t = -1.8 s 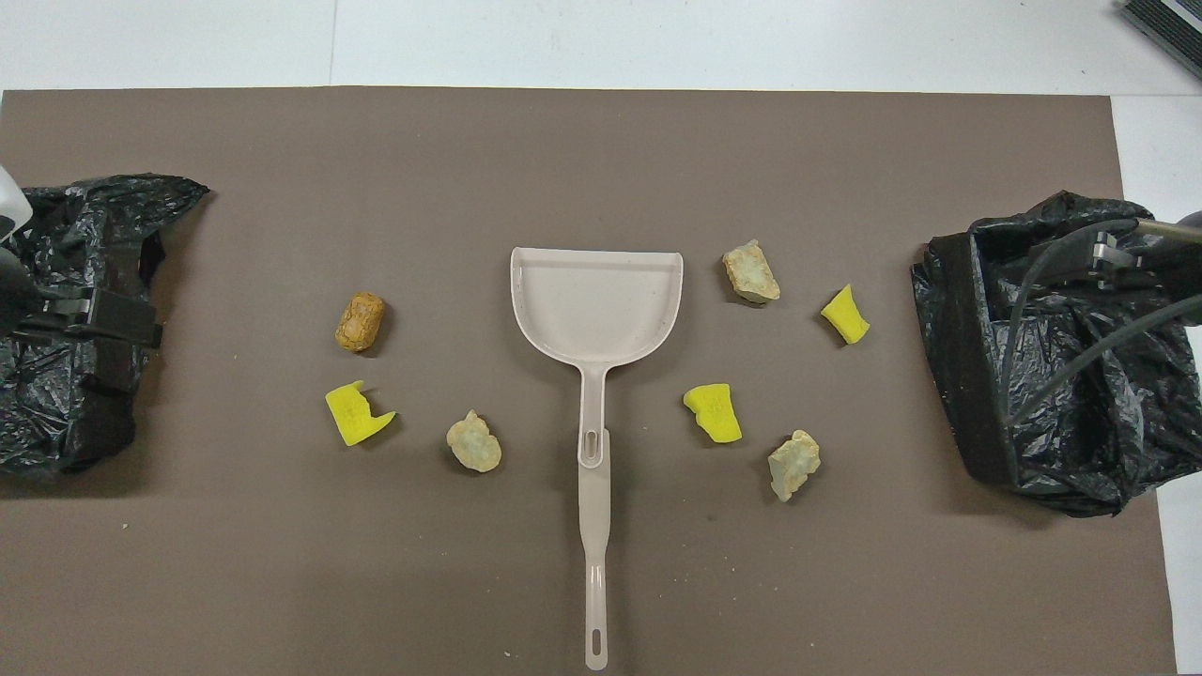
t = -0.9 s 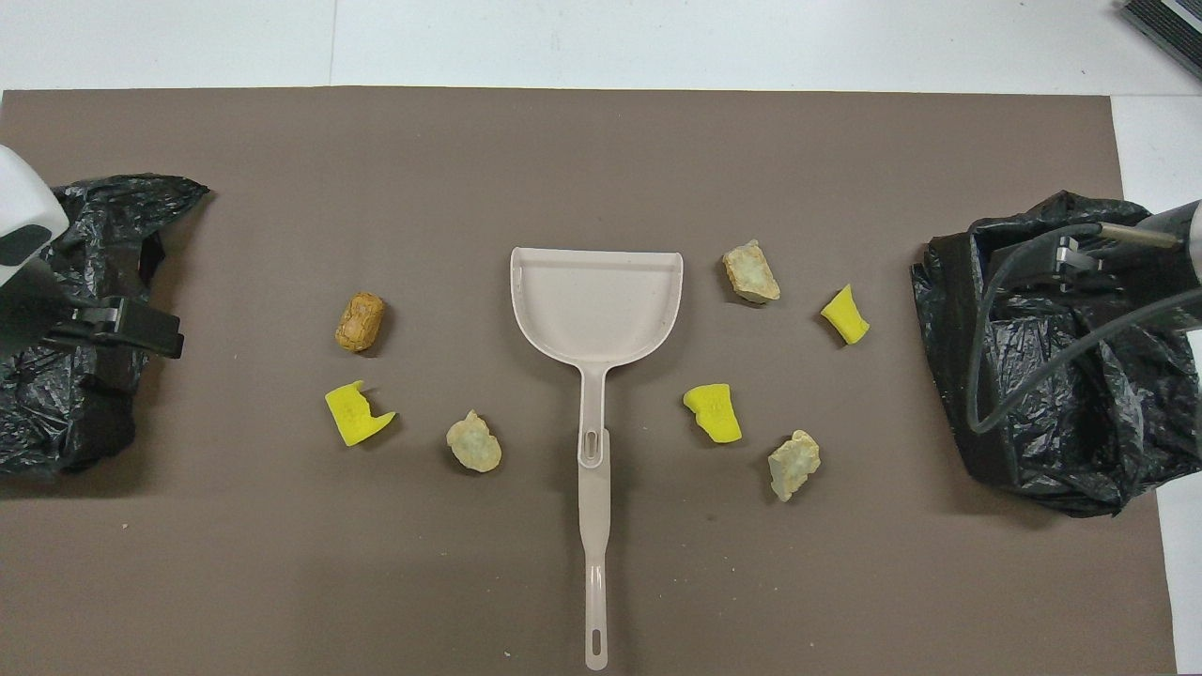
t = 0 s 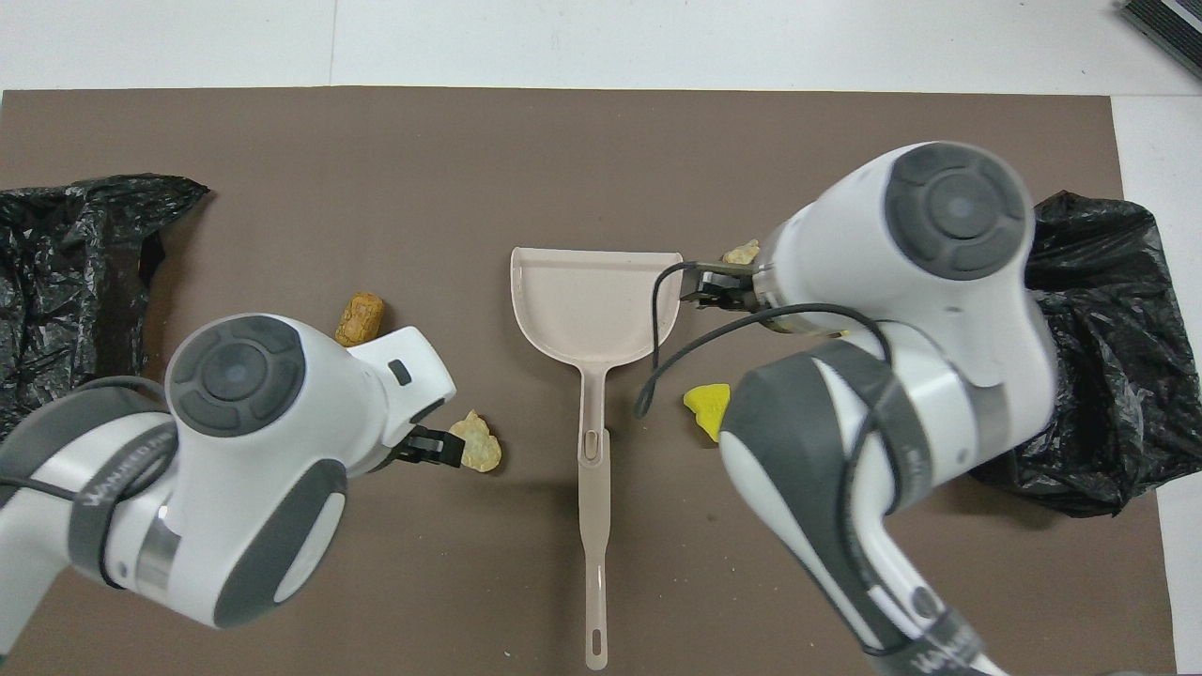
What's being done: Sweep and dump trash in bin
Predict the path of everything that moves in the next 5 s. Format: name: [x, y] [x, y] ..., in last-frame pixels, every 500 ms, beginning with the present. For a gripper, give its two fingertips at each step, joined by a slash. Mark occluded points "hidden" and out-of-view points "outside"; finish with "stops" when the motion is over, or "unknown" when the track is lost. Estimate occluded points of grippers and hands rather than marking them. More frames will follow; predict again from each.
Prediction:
beige dustpan: [595, 323] [595, 323] [595, 323] [595, 323] [595, 323] [594, 309] [614, 287] [626, 286] [619, 320] [605, 355] [590, 371]
beige hand brush: [595, 543] [595, 543] [595, 543] [595, 543] [595, 543] [578, 543] [488, 491] [385, 431] [320, 394] [330, 392] [377, 398]
brown bread roll: [361, 321] [361, 321] [361, 321] [361, 321] [361, 321] [361, 321] [361, 321] [361, 321] [361, 321] [387, 329] [453, 360]
notched yellow sponge piece: hidden [357, 413] [357, 413] [357, 413] [357, 413] [357, 413] [357, 413] [357, 413] [353, 414] [356, 419] [390, 431]
robot's left gripper: [436, 449]/[355, 433] [554, 531]/[480, 515] [638, 600]/[565, 584] [635, 603]/[568, 592] [606, 590]/[586, 587] [586, 595]/[566, 593] [488, 546]/[467, 545] [400, 483]/[378, 484] [307, 444]/[286, 445] [326, 444]/[307, 442] [365, 456]/[350, 445]
robot's right gripper: [788, 314]/[704, 299] [662, 331]/[588, 319] [628, 372]/[558, 362] [631, 415]/[579, 412] [615, 428]/[570, 423] [604, 417]/[580, 415] [687, 368]/[666, 379] [738, 332]/[725, 352] [733, 326]/[730, 349] [710, 330]/[711, 354] [697, 341]/[699, 365]

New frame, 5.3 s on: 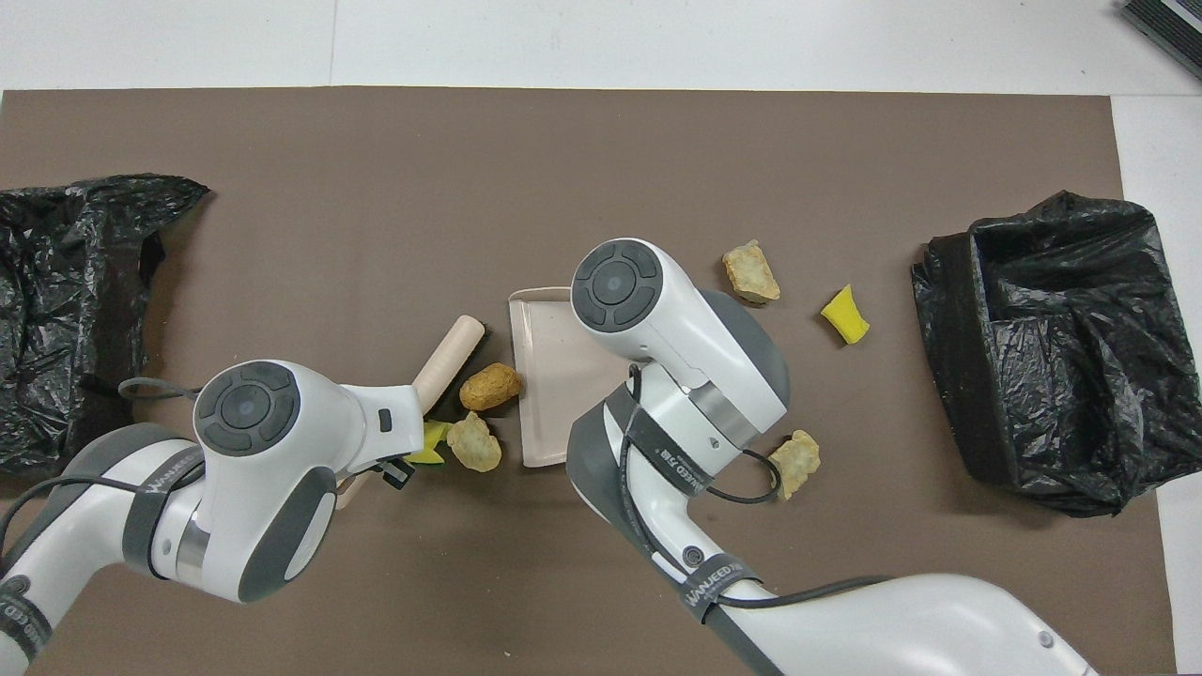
beige dustpan: [588, 372] [588, 372] [590, 374] [594, 383] [594, 387] [612, 370] [621, 331] [694, 295] [847, 289] [1016, 300] [1084, 325]
beige hand brush: [411, 404] [383, 368] [338, 456] [418, 508] [515, 470] [520, 457] [463, 438] [514, 505] [543, 550] [545, 559] [545, 560]
brown bread roll: [490, 387] [490, 387] [490, 387] [490, 387] [544, 348] [585, 320] [599, 277] [668, 241] [818, 234] [984, 242] [1051, 269]
notched yellow sponge piece: [424, 439] [426, 424] [426, 424] [438, 423] [565, 400] [608, 376] [618, 341] [690, 310] [845, 304] [1016, 315] [1088, 335]
rounded pale bread chunk: [473, 443] [473, 443] [473, 443] [473, 443] [560, 445] [571, 419] [597, 386] [664, 355] [825, 354] [994, 366] [1048, 375]
robot's left gripper: [388, 455]/[373, 443] [387, 424]/[366, 422] [359, 502]/[337, 507] [449, 553]/[429, 561] [531, 522]/[512, 525] [536, 510]/[517, 512] [479, 489]/[459, 492] [538, 563]/[518, 565] [561, 612]/[541, 614] [548, 530]/[477, 546] [434, 404]/[360, 422]
robot's right gripper: [694, 343]/[696, 367] [694, 343]/[696, 367] [695, 347]/[697, 370] [699, 356]/[702, 379] [701, 359]/[703, 382] [722, 345]/[723, 370] [746, 314]/[746, 339] [803, 279]/[803, 304] [983, 269]/[987, 296] [1140, 290]/[1143, 317] outside

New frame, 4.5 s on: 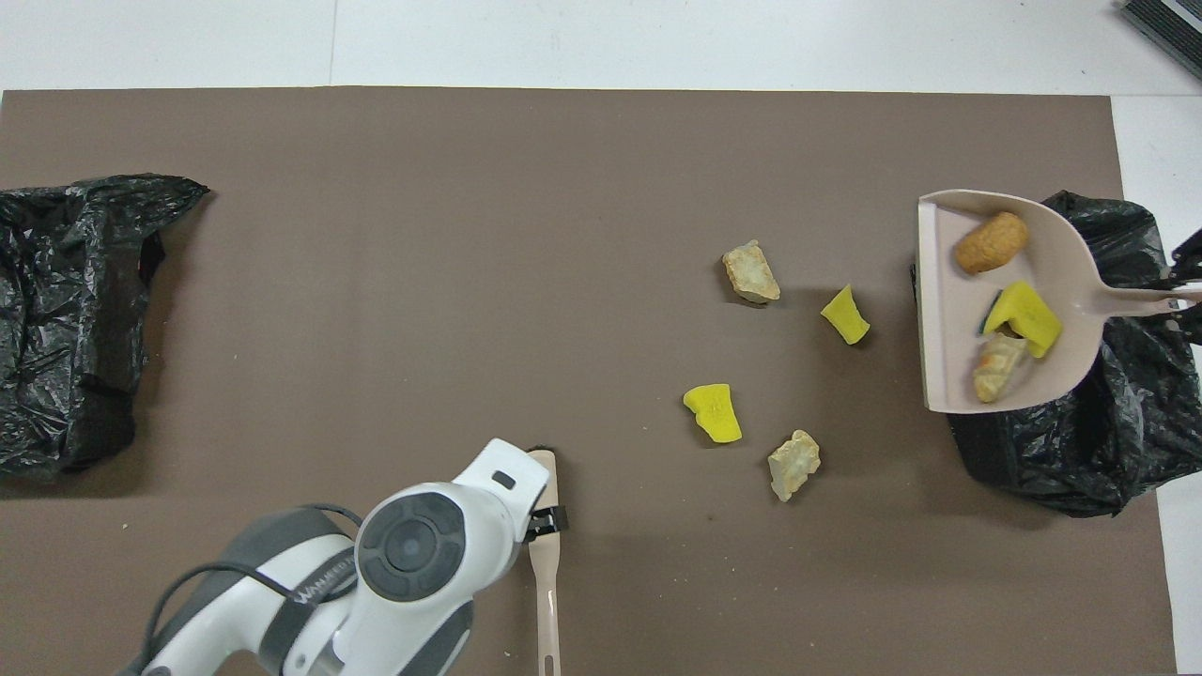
beige dustpan: [1022, 300] [1086, 326] [1144, 352] [1164, 383] [1186, 383] [1124, 355] [965, 302] [813, 235] [670, 214] [562, 240] [527, 264]
brown bread roll: [990, 242] [1053, 269] [1097, 296] [1028, 319] [1032, 329] hidden hidden hidden [1031, 330] stops
notched yellow sponge piece: [1022, 315] [1090, 336] [1143, 357] [1101, 384] [1098, 389] hidden hidden [1071, 381] stops
rounded pale bread chunk: [999, 366] [1050, 375] [1083, 383] [1021, 381] [1020, 389] hidden hidden [1020, 389] stops
robot's left gripper: [545, 525]/[473, 541] [430, 400]/[357, 418] [315, 344]/[236, 353] [228, 336]/[138, 333] [214, 332]/[120, 328] [203, 322]/[109, 320] [183, 324]/[86, 319] [184, 327]/[87, 321] [185, 333]/[89, 327] [189, 347]/[95, 341] [209, 342]/[117, 335]
robot's right gripper: [1146, 292]/[1149, 319] outside outside outside outside outside [1134, 297]/[1127, 329] [909, 305]/[889, 325] [711, 322]/[685, 329] [566, 349]/[542, 352] [539, 360]/[514, 360]

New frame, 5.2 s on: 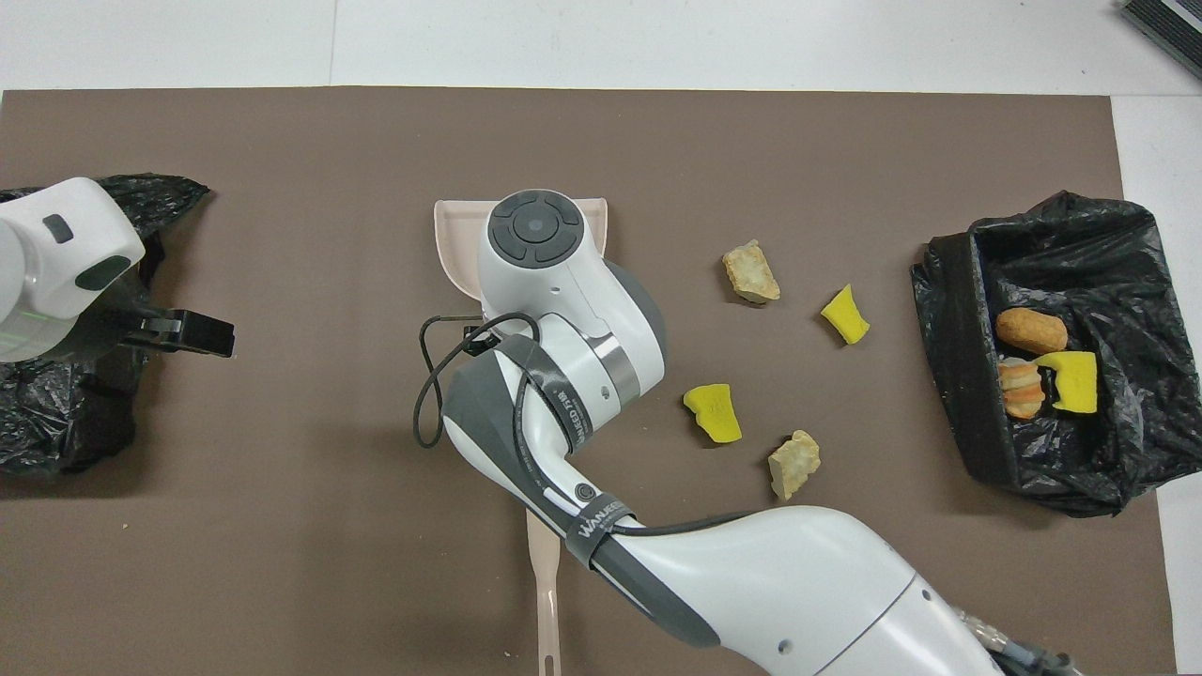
beige dustpan: [522, 270] [535, 269] [537, 269] [537, 269] [537, 269] [537, 269] [535, 269] [528, 264] [523, 265] [516, 288] [511, 320]
beige hand brush: [545, 560] [545, 560] [545, 560] [545, 560] [545, 560] [545, 560] [546, 558] [582, 543] [715, 513] [791, 503] [813, 500]
robot's left gripper: [224, 343]/[133, 334] [227, 347]/[136, 337] [210, 340]/[118, 327] [330, 317]/[245, 302] [486, 298]/[411, 294] [569, 329]/[500, 327] [556, 341]/[510, 341] [533, 336]/[510, 336] [479, 336]/[460, 324] [430, 335]/[417, 317] [411, 337]/[409, 315]
robot's right gripper: [536, 364]/[512, 364] [569, 350]/[525, 347] [581, 362]/[504, 360] [579, 477]/[498, 487] [576, 619]/[498, 628] [589, 656]/[515, 664] [561, 651]/[540, 652] [573, 646]/[552, 647] [722, 612]/[700, 608] [802, 590]/[781, 581] [791, 591]/[771, 581]

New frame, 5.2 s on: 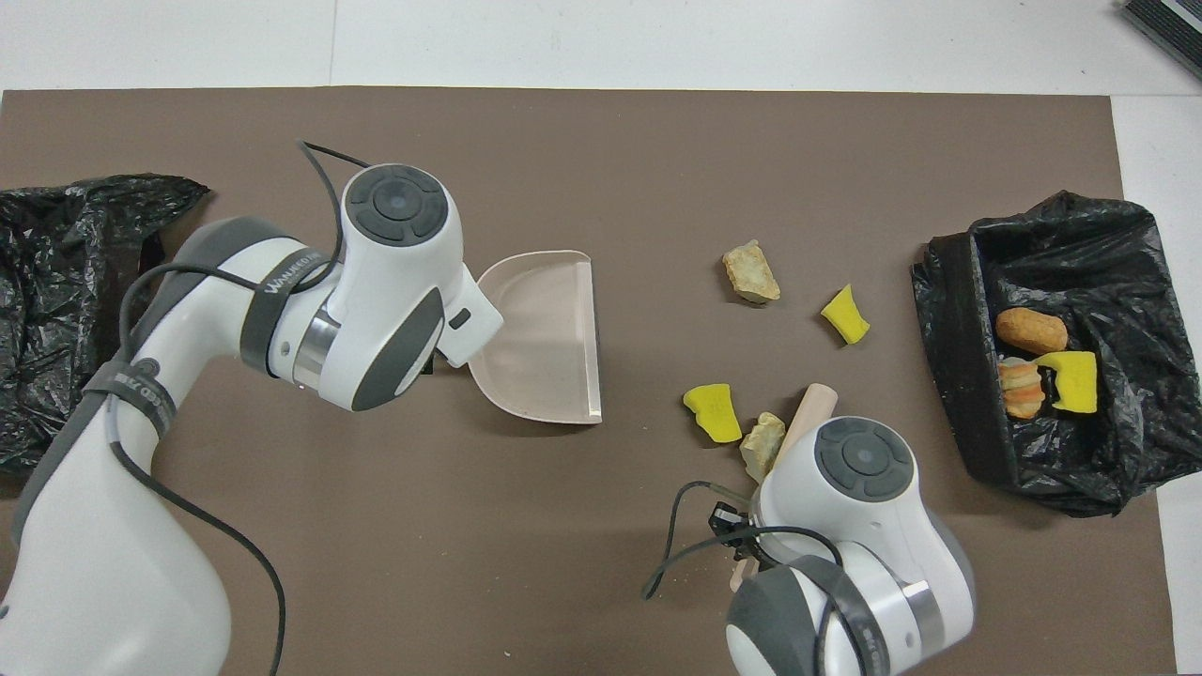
beige dustpan: [526, 340] [571, 390] [580, 396] [580, 396] [565, 384] [548, 368] [542, 367] [539, 368] [539, 372] [543, 374] [549, 374]
beige hand brush: [781, 481] [705, 413] [630, 406] [654, 386] [736, 372] [857, 353] [870, 359] [794, 369] [711, 382] [630, 414] [653, 391]
blocky yellow sponge piece: [714, 411] [646, 344] [586, 351] [571, 358] [553, 344] [538, 332] [531, 333] [528, 335] [528, 338] [532, 339] [538, 333]
jagged pale bread chunk: [763, 445] [688, 374] [619, 362] [613, 361] [600, 342] [583, 326] [574, 323] [571, 325] [568, 329] [564, 329] [573, 319]
yellow sponge wedge: [845, 315] [845, 315] [845, 315] [845, 315] [845, 315] hidden [837, 317] [758, 330] [675, 345] [593, 383] [603, 378]
squarish tan bread chunk: [751, 272] [751, 272] [751, 272] [751, 272] [751, 272] [751, 272] [750, 272] [739, 269] [693, 256] stops
robot's left gripper: [425, 344]/[426, 322] [475, 402]/[475, 379] [477, 418]/[476, 395] [477, 416]/[475, 393] [465, 406]/[463, 383] [448, 396]/[445, 373] [447, 400]/[441, 378] [445, 405]/[438, 382] [446, 408]/[440, 386] stops
robot's right gripper: [761, 566]/[742, 555] [683, 487]/[666, 477] [635, 490]/[615, 488] [670, 469]/[649, 471] [760, 460]/[739, 463] [858, 432]/[836, 429] [907, 433]/[885, 434] [817, 444]/[797, 446] [737, 458]/[717, 461] [656, 494]/[636, 499] [676, 483]/[655, 488]

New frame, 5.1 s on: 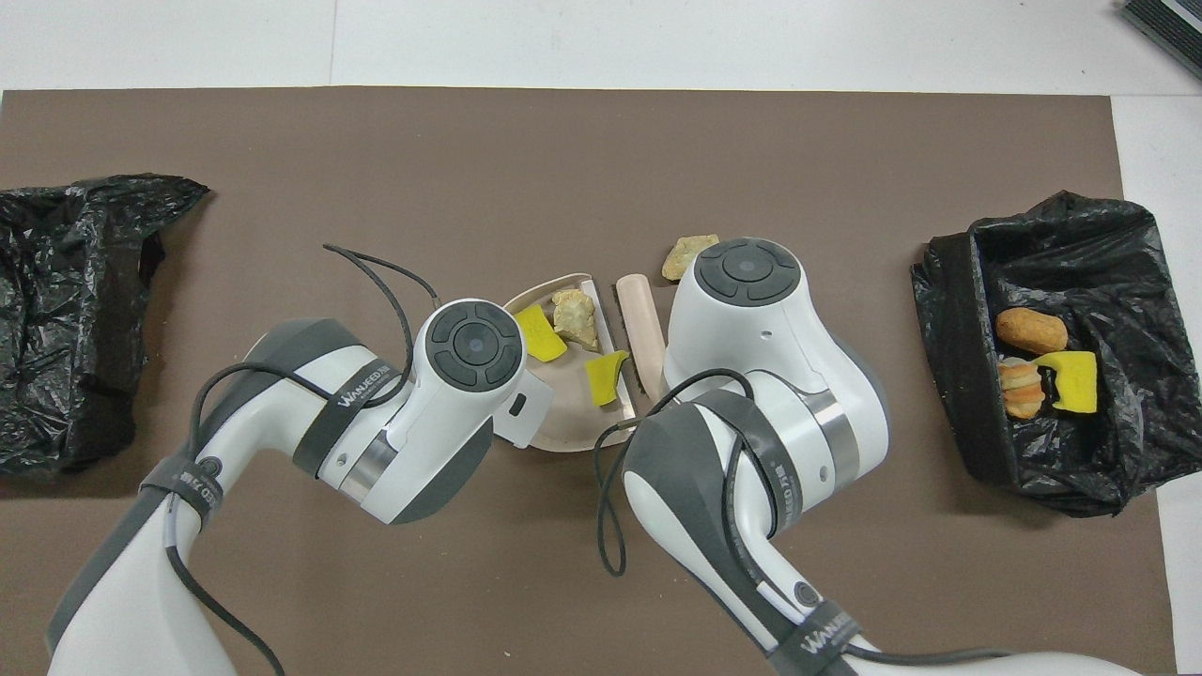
beige dustpan: [550, 374] [550, 374] [550, 374] [550, 374] [549, 374] [549, 372] [536, 360] [500, 335] [410, 279] [286, 260] [110, 306]
beige hand brush: [657, 387] [712, 329] [764, 267] [740, 271] [673, 311] [642, 348] [655, 385] [666, 443] [627, 496] [605, 538] [612, 552]
blocky yellow sponge piece: [539, 332] [539, 332] [539, 332] [538, 332] [537, 332] hidden [510, 348] [471, 325] [380, 279] [250, 254] [83, 297]
jagged pale bread chunk: [575, 317] [575, 317] [575, 317] [573, 316] [560, 336] [547, 372] [534, 373] [493, 354] [408, 306] [277, 284] [102, 332]
yellow sponge wedge: [605, 377] [605, 377] [605, 377] [604, 377] [603, 376] hidden hidden [577, 366] [496, 317] [368, 297] [189, 351]
squarish tan bread chunk: [693, 257] [693, 257] [693, 257] [667, 274] [640, 291] hidden [575, 348] [544, 327] [459, 276] [333, 256] [162, 310]
robot's left gripper: [454, 408]/[448, 386] [454, 408]/[448, 386] [454, 408]/[448, 386] [454, 408]/[448, 386] [453, 414]/[445, 392] [454, 414]/[447, 392] [454, 402]/[448, 380] [398, 366]/[393, 343] [298, 314]/[293, 290] [150, 287]/[148, 261] outside
robot's right gripper: [694, 473]/[673, 478] [807, 412]/[787, 420] [813, 331]/[794, 340] [804, 329]/[786, 339] [718, 381]/[701, 391] [685, 426]/[667, 436] [730, 450]/[710, 460] [724, 512]/[702, 516] [650, 594]/[628, 595] [623, 635]/[602, 636] [631, 645]/[610, 646]

